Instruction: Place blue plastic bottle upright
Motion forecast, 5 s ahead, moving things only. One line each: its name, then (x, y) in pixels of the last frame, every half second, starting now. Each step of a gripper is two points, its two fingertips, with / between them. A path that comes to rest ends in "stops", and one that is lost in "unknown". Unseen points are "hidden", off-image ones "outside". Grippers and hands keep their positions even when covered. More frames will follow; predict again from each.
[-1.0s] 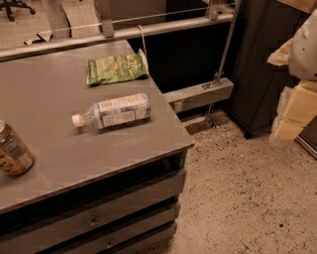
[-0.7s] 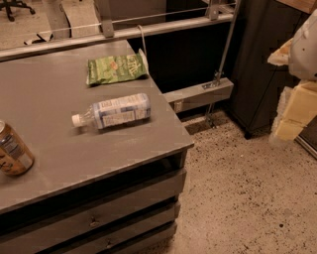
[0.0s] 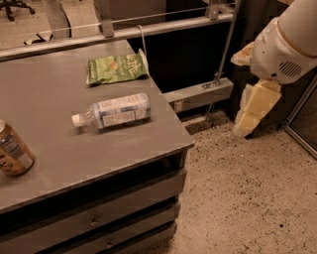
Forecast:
clear plastic bottle with blue label: (115, 112) (115, 112) (115, 112) (115, 112) (115, 112) (115, 112) (115, 112) (115, 112) (115, 112) (117, 106) (124, 96)
robot gripper: (238, 133)/(232, 61) (200, 119)/(194, 50) (168, 109)/(161, 43) (145, 110)/(135, 47) (127, 112)/(112, 55) (116, 122)/(101, 70) (112, 130)/(101, 81) (112, 132)/(104, 89) (112, 125)/(107, 98) (115, 118)/(110, 96) (120, 107)/(116, 85)

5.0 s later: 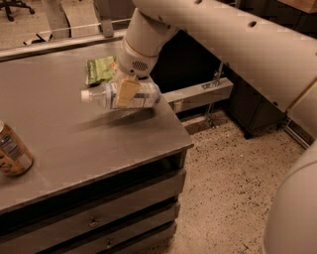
clear plastic bottle with blue label: (124, 96) (127, 72) (129, 52) (123, 46) (120, 48) (119, 61) (117, 69) (117, 79) (117, 86) (118, 86) (119, 82)
robot gripper: (120, 107)/(116, 85) (122, 82)/(119, 62) (123, 59)/(123, 43) (117, 54)/(120, 39) (113, 56)/(118, 41) (112, 69)/(117, 53) (111, 77)/(116, 62) (111, 86)/(116, 71) (111, 92)/(116, 77) (112, 94)/(118, 78) (114, 93)/(119, 77)

